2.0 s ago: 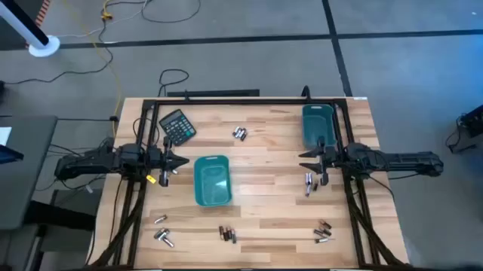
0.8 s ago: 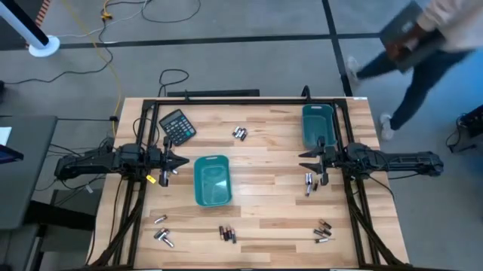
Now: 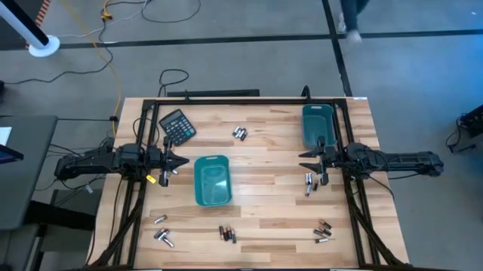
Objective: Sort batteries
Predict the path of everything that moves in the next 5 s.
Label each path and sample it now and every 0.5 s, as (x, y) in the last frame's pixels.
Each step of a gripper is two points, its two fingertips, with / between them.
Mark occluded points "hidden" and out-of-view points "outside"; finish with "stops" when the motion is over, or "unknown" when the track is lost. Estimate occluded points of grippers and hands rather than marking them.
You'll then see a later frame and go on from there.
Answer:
robot's left gripper: (190, 161)/(190, 162) (190, 161)/(190, 162) (190, 161)/(190, 161) (189, 155)/(189, 155) (189, 153)/(189, 153) (186, 145)/(187, 145) (198, 137)/(198, 137) (208, 140)/(208, 140) (215, 159)/(215, 160) (218, 170)/(218, 170) (227, 174)/(227, 174)

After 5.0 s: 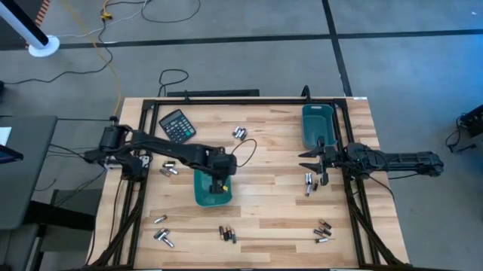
robot's left gripper: (227, 174)/(227, 174) (230, 173)/(230, 173) (229, 172)/(229, 172) (227, 161)/(227, 161) (213, 150)/(213, 150) (213, 147)/(213, 148) (214, 150)/(214, 150) (216, 156)/(216, 156) (218, 166)/(218, 166) (207, 155)/(207, 155) (199, 154)/(200, 155)
robot's right gripper: (299, 165)/(298, 156) (299, 165)/(298, 156) (299, 165)/(298, 156) (299, 165)/(298, 156) (299, 165)/(298, 156) (298, 164)/(298, 155) (299, 163)/(298, 155) (305, 142)/(305, 137) (302, 129)/(303, 129) stops

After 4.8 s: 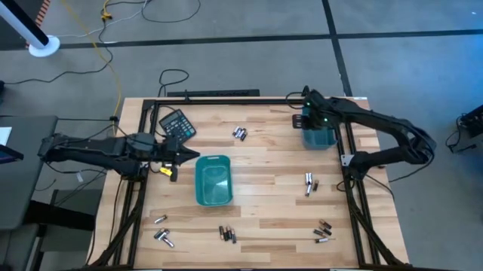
dark teal plastic bin: (318, 127) (318, 127) (306, 136) (281, 160) (268, 175) (266, 175) (263, 175) stops
robot's left gripper: (200, 154)/(200, 154) (199, 153)/(199, 153) (199, 150)/(199, 151) (196, 137)/(196, 138) (198, 139)/(198, 139) (196, 141)/(196, 141) stops
robot's right gripper: (300, 127)/(305, 127) (299, 133)/(304, 133) (287, 139)/(288, 139) (265, 175)/(265, 175) (242, 184)/(242, 184) (248, 184)/(248, 184) (245, 184)/(247, 184) (245, 185)/(248, 185) (245, 185)/(247, 185) (243, 185)/(246, 185) (242, 182)/(244, 182)

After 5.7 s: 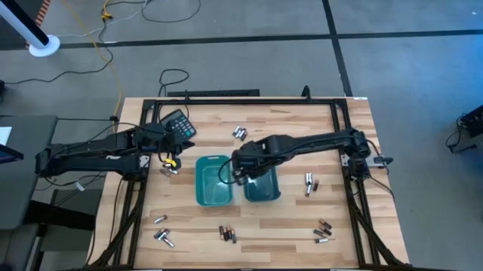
robot's left gripper: (195, 144)/(195, 144) (195, 144)/(195, 144) (197, 141)/(197, 141) (205, 136)/(205, 136) (227, 133)/(228, 134) (238, 121)/(238, 121) (239, 119)/(242, 121) (236, 121)/(238, 122) (237, 122)/(239, 124) (236, 123)/(240, 126) (233, 126)/(237, 129)
robot's right gripper: (250, 172)/(253, 171) (254, 162)/(255, 160) (275, 148)/(278, 145) (296, 156)/(302, 150) (301, 158)/(306, 154) (302, 152)/(308, 147) (302, 149)/(308, 145) (303, 144)/(309, 141) stops

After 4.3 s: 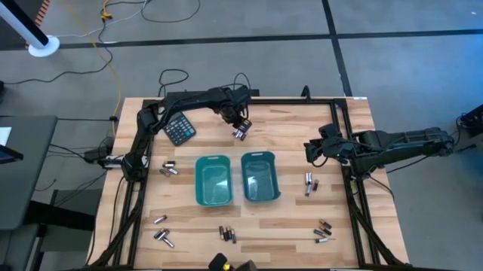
robot's left gripper: (236, 122)/(240, 125) (233, 126)/(237, 129) (233, 125)/(237, 128) (232, 127)/(237, 130) (233, 131)/(237, 134) (231, 132)/(235, 135) (231, 134)/(232, 135) (229, 134)/(230, 136) (231, 124)/(233, 126) (220, 145)/(222, 147) (213, 173)/(215, 174)

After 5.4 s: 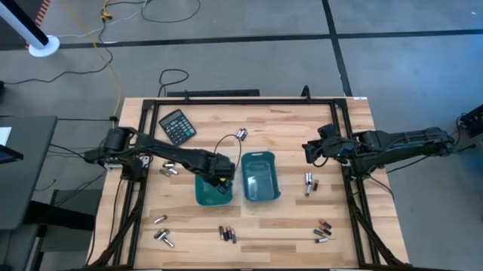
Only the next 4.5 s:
robot's left gripper: (216, 178)/(217, 180) (218, 178)/(220, 180) (218, 175)/(222, 178) (215, 169)/(219, 172) (215, 167)/(217, 172) (212, 167)/(213, 172) (211, 167)/(212, 172) (210, 167)/(212, 172) (212, 167)/(213, 172) (218, 164)/(219, 169)
robot's right gripper: (301, 146)/(307, 143) (301, 146)/(307, 143) (302, 146)/(307, 143) (307, 152)/(313, 149) (318, 169)/(324, 169) (316, 185)/(323, 186) (313, 187)/(319, 188) (317, 187)/(319, 187) (325, 183)/(326, 183) (317, 175)/(317, 175)

